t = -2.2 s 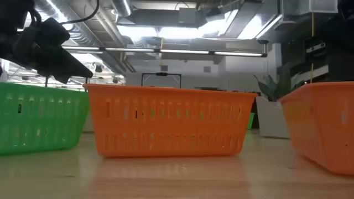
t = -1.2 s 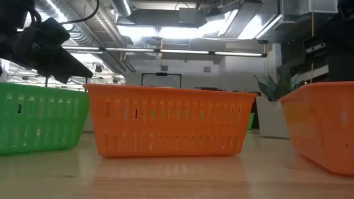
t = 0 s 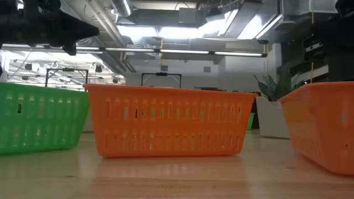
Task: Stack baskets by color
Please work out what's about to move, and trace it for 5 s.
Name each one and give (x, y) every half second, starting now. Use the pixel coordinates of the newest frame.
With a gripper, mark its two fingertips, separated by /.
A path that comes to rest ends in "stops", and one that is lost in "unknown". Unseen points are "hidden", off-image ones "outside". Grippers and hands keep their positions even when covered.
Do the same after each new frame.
robot's left gripper: (99, 31)/(99, 31) (100, 32)/(100, 32) (98, 18)/(98, 18) (117, 15)/(117, 15) (152, 36)/(153, 36) (170, 53)/(170, 53) (144, 47)/(144, 47) (117, 54)/(117, 54) (107, 59)/(107, 58) (100, 78)/(100, 78) (102, 74)/(101, 74)
robot's right gripper: (312, 27)/(312, 27) outside outside (281, 1)/(281, 2) outside (254, 14)/(254, 14) (220, 40)/(220, 41) (188, 57)/(188, 57) (182, 78)/(182, 78) (179, 77)/(179, 77) (177, 76)/(178, 76)

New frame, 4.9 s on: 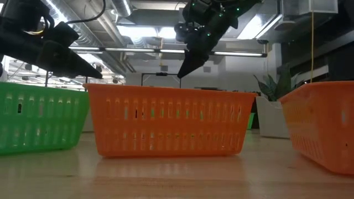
green slotted basket: hidden hidden hidden hidden (204, 63) (218, 73) (228, 95) (232, 107) (233, 114) (233, 116) (233, 118)
robot's right gripper: (179, 77)/(179, 77) (173, 73)/(173, 78) (176, 105)/(176, 106) (181, 126)/(181, 127) (193, 74)/(193, 74) (214, 70)/(214, 70) (223, 98)/(223, 98) (224, 101)/(224, 101) (226, 101)/(225, 101) (224, 94)/(224, 93) (227, 107)/(227, 104)

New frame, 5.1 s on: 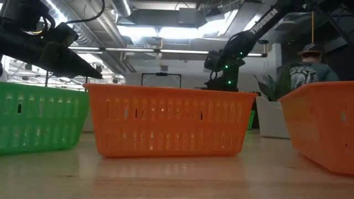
robot's left gripper: (102, 75)/(101, 75) (102, 75)/(101, 75) (100, 79)/(100, 79) (100, 79)/(100, 79) (100, 79)/(100, 79) (103, 72)/(102, 72) (100, 56)/(100, 55) (94, 56)/(94, 55) (98, 67)/(98, 66) (97, 72)/(96, 71) (96, 73)/(96, 73)
robot's right gripper: (226, 109)/(226, 107) (222, 102)/(222, 100) (233, 110)/(231, 111) (233, 120)/(232, 119) (235, 120)/(234, 120) (232, 97)/(231, 101) (224, 57)/(218, 66) (130, 22)/(128, 31) outside (3, 27)/(13, 37) (18, 75)/(25, 76)

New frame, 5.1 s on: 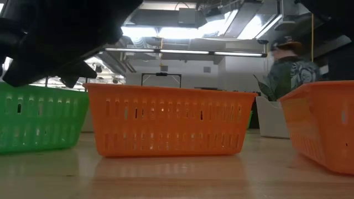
green slotted basket: (34, 118) (63, 79) (91, 41) (119, 2) (153, 36) (200, 77) (216, 83) (225, 96) (229, 104) hidden hidden
orange slotted basket: (170, 121) (177, 121) (185, 121) (192, 121) stops
robot's left gripper: (96, 74)/(95, 74) (95, 77)/(94, 76) (94, 78)/(94, 77) (94, 78)/(94, 77) (94, 78)/(94, 77) (94, 78)/(94, 78) (93, 82)/(93, 81) stops
robot's right gripper: (22, 80)/(29, 81) (39, 120)/(43, 117) (9, 90)/(9, 90) outside (171, 25)/(171, 25) (209, 75)/(209, 75) (223, 76)/(223, 76) (230, 97)/(230, 97) (231, 100)/(231, 100) (233, 101)/(233, 101) (234, 102)/(234, 101)

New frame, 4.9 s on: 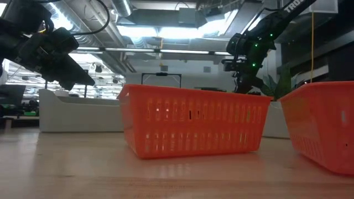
grey plastic bin: (287, 118) (287, 118) (287, 118) (287, 118) (287, 118) (287, 118) (277, 119) (228, 118) hidden hidden hidden
robot's left gripper: (93, 82)/(93, 81) (93, 82)/(93, 81) (94, 82)/(94, 82) (95, 82)/(95, 82) (95, 82)/(95, 82) (95, 82)/(95, 82) (95, 82)/(95, 82) (95, 82)/(95, 82) (95, 82)/(95, 82) (100, 65)/(100, 64) (104, 76)/(105, 75)
robot's right gripper: (234, 102)/(233, 101) (231, 100)/(229, 99) (225, 98)/(225, 97) (211, 82)/(213, 87) (248, 85)/(250, 89) (282, 87)/(285, 90) (268, 115)/(272, 114) (187, 108)/(191, 110) (187, 82)/(190, 85) (217, 69)/(221, 68) (254, 64)/(258, 62)

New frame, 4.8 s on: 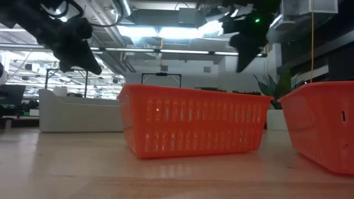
grey plastic bin: (88, 113) (88, 113) (88, 113) (90, 113) (91, 113) (91, 113) (92, 113) (93, 112) (107, 74) (107, 50) (101, 69)
robot's left gripper: (102, 71)/(102, 71) (109, 78)/(109, 78) (109, 81)/(111, 80) (103, 96)/(106, 95) (99, 112)/(100, 112) (112, 89)/(114, 89) (95, 102)/(96, 103) (79, 117)/(80, 118) (102, 71)/(102, 71) (103, 46)/(103, 46) (101, 71)/(101, 71)
robot's right gripper: (238, 73)/(242, 70) (264, 59)/(269, 58) (249, 78)/(253, 80) (246, 80)/(249, 82) stops

